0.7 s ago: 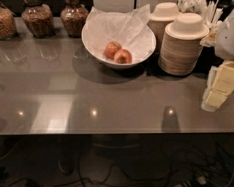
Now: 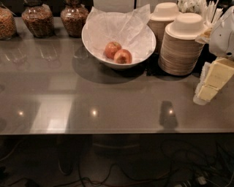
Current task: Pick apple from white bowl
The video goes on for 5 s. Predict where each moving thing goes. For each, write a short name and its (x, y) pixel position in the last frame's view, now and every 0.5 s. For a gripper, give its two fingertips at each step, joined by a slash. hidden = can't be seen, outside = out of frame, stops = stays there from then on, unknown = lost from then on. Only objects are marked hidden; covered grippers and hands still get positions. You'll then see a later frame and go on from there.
robot gripper: (200, 102)/(198, 92) (181, 90)/(180, 82) (162, 79)/(163, 71) (146, 68)/(147, 61) (135, 59)/(136, 53) (127, 54)/(128, 48) (124, 58)/(126, 51) (121, 61)/(123, 53) (120, 63)/(121, 56) (120, 65)/(121, 57) (120, 65)/(121, 58)

